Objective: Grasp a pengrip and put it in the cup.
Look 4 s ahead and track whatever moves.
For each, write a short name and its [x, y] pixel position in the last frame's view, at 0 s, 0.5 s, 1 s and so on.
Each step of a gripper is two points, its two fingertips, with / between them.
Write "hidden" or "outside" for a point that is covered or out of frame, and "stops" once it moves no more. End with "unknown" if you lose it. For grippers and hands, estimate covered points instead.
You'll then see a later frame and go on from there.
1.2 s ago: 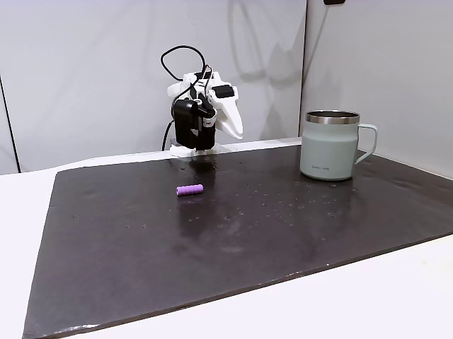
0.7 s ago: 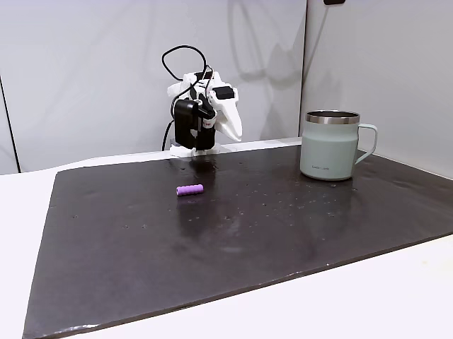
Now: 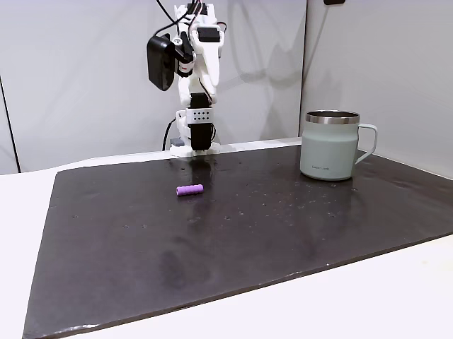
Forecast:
purple pen grip: [190, 190] [190, 190] [190, 190] [190, 190] [190, 190] [187, 147] [184, 103] [244, 95] [304, 87]
white robot gripper: [216, 85]/[214, 94] [201, 92]/[194, 104] [197, 155]/[190, 149] [195, 186]/[185, 174] [190, 198]/[184, 189] [185, 151]/[182, 147] [179, 105]/[179, 105] [241, 96]/[238, 97] [303, 87]/[297, 90]

